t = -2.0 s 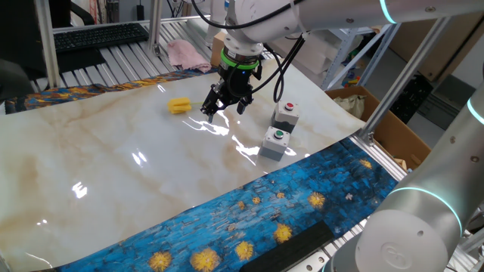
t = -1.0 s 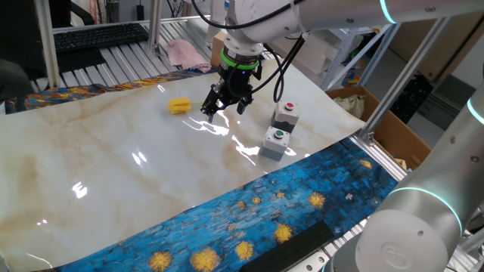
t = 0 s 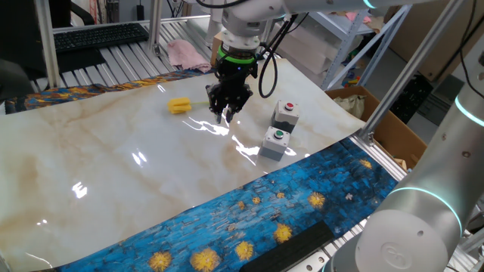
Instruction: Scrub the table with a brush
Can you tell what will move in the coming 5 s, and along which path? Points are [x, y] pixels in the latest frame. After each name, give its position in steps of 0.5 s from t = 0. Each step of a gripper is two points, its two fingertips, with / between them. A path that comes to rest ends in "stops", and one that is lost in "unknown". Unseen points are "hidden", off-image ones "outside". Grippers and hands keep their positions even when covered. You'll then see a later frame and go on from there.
gripper: [218, 123]/[226, 122] [221, 121]/[221, 121] [221, 116]/[221, 116] [220, 112]/[220, 112] [217, 106]/[217, 106] [216, 103]/[216, 103] stops

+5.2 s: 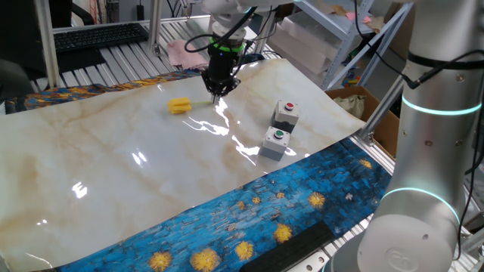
gripper: [214, 103]/[214, 103] [214, 103]/[214, 103] [208, 99]/[208, 99] [206, 96]/[206, 96] [203, 93]/[207, 96] [199, 91]/[208, 96] [198, 93]/[207, 98] [197, 95]/[206, 100] [197, 97]/[206, 103] stops

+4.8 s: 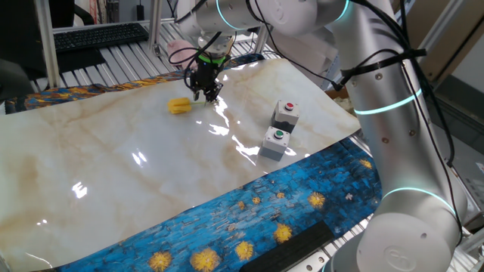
yellow sponge brush: [190, 105] [190, 105] [190, 105] [194, 107] [194, 107] [197, 102] [202, 100] [203, 103] [205, 107] [209, 112] [213, 116]

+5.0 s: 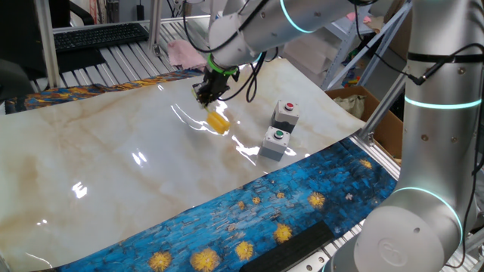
yellow sponge brush: [213, 116] [213, 117] [213, 119] [211, 121] [210, 122] [206, 123] [197, 125] [187, 129] [179, 132] [174, 134] [172, 134]
gripper: [201, 107]/[203, 107] [203, 108]/[204, 107] [201, 111]/[203, 110] [201, 112]/[203, 112] [200, 114]/[202, 113] [195, 115]/[197, 115] [187, 116]/[189, 116] [179, 118]/[181, 118] [171, 122]/[173, 122] [166, 125]/[168, 125] [165, 124]/[168, 124]

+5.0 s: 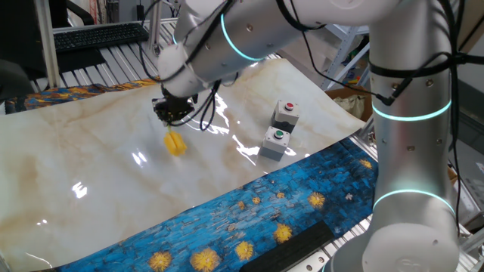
yellow sponge brush: [172, 134] [174, 131] [182, 127] [185, 122] [184, 119] [188, 116] [189, 115] [188, 118] [187, 125] stops
gripper: [165, 124]/[168, 124] [168, 124]/[170, 124] [179, 120]/[181, 120] [186, 116]/[188, 117] [190, 114]/[192, 115] [197, 113]/[198, 115] [198, 113]/[200, 114] [199, 113]/[200, 114] [197, 111]/[200, 115] stops

